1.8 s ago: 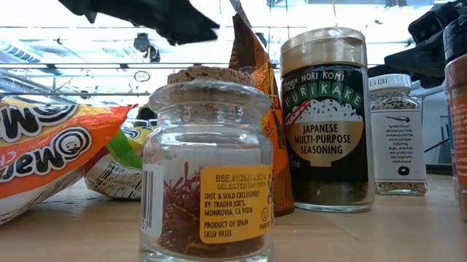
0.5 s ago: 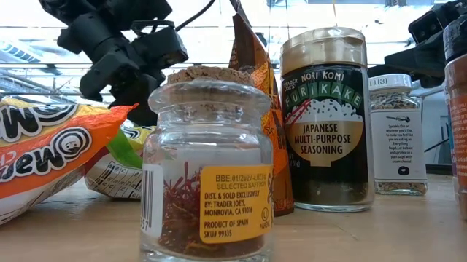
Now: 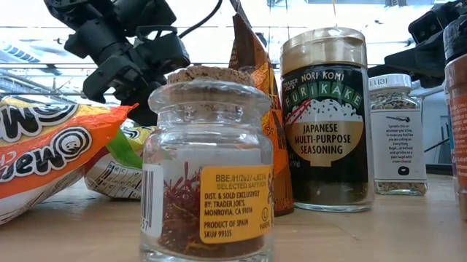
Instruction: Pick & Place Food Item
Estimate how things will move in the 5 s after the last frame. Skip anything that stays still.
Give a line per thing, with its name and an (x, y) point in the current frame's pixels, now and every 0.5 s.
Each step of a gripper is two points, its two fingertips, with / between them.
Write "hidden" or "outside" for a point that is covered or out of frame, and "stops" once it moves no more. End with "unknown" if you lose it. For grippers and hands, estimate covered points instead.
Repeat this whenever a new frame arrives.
yellow snack packet: hidden (159, 124) (178, 87) (181, 86) hidden hidden hidden hidden hidden hidden hidden
robot's left gripper: (187, 139)/(182, 139) (177, 121)/(176, 120) (190, 56)/(189, 56) (186, 72)/(185, 73) (193, 87)/(192, 88) (197, 121)/(197, 121) (193, 127)/(192, 128) (198, 116)/(196, 121) (193, 101)/(190, 115) (200, 67)/(204, 78) (221, 60)/(222, 49)

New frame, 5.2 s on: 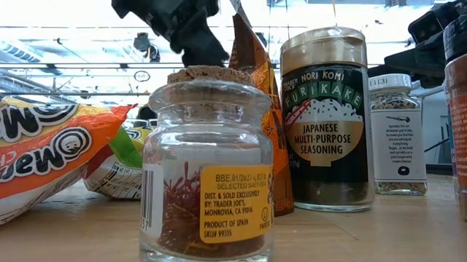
red and yellow food packet: hidden hidden hidden hidden hidden (192, 71) (176, 76) hidden hidden hidden hidden
robot's left gripper: (227, 70)/(227, 57) (230, 119)/(242, 115) (229, 144)/(243, 144) (235, 143)/(240, 143) (214, 119)/(215, 118) (190, 44)/(191, 44) (180, 73)/(180, 73) (191, 109)/(191, 109) (195, 127)/(194, 128) (196, 126)/(195, 127) (197, 114)/(191, 123)

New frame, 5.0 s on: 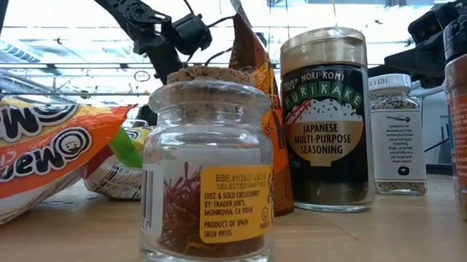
green and pink ramen packet: (131, 162) (131, 162) (131, 162) (131, 162) (135, 159) (141, 153) (147, 148) (170, 120) (204, 77) hidden hidden
robot's left gripper: (197, 112)/(191, 122) (191, 76)/(191, 86) (193, 46)/(196, 46) (169, 27)/(141, 5) (189, 120)/(166, 106) (182, 142)/(162, 128) (168, 144)/(166, 143) (193, 89)/(193, 88) (207, 47)/(207, 47) (209, 86)/(209, 86) (210, 111)/(210, 111)

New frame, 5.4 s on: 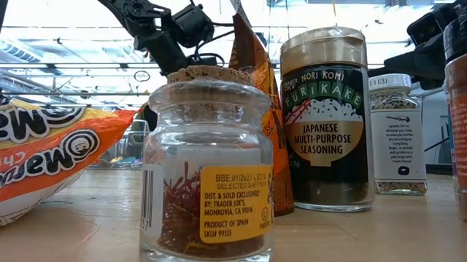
orange Maruchan ramen packet: (42, 156) (42, 156) (42, 156) (42, 156) (42, 156) (42, 156) (42, 156) (42, 156) (42, 156) (39, 155) (31, 154)
robot's left gripper: (209, 117)/(210, 117) (205, 113)/(213, 115) (210, 103)/(220, 101) (210, 115)/(210, 115) (208, 134)/(208, 134) (206, 130)/(208, 130) (211, 50)/(212, 47) (154, 3)/outside (72, 56)/(18, 7) (44, 133)/outside (41, 131)/(14, 113)

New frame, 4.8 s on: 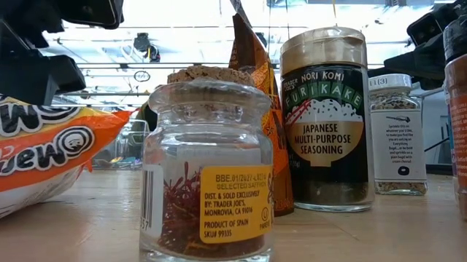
orange Maruchan ramen packet: (36, 154) (39, 152) (103, 90) (163, 57) (199, 71) hidden hidden hidden hidden hidden hidden
robot's left gripper: (41, 135)/outside (37, 125)/(36, 124) (112, 57)/(112, 56) (173, 35)/(173, 34) (195, 56)/(195, 56) (200, 95)/(200, 95) (213, 106)/(213, 106) (209, 115)/(208, 117) (213, 111)/(209, 121) (216, 87)/(218, 99) (191, 26)/(179, 12)

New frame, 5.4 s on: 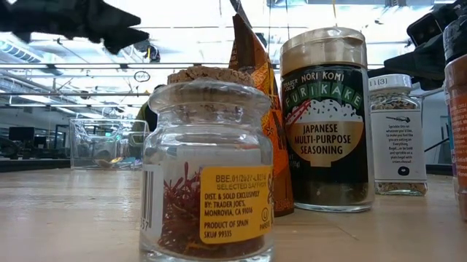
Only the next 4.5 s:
white-lidded bagel seasoning jar: (396, 135) (396, 135) (396, 135) (396, 135) (396, 135) (396, 135) (393, 135) (390, 134) (386, 130) (382, 115)
robot's left gripper: (151, 34)/(143, 21) (123, 41)/(116, 26) (122, 62)/(119, 49) stops
robot's right gripper: (383, 71)/(364, 81) (380, 53)/(363, 65) outside/(371, 12) outside (371, 21)/(338, 57) (395, 77)/(361, 99) (390, 89)/(365, 103) (387, 90)/(360, 105) (380, 88)/(355, 104) (369, 57)/(348, 76)

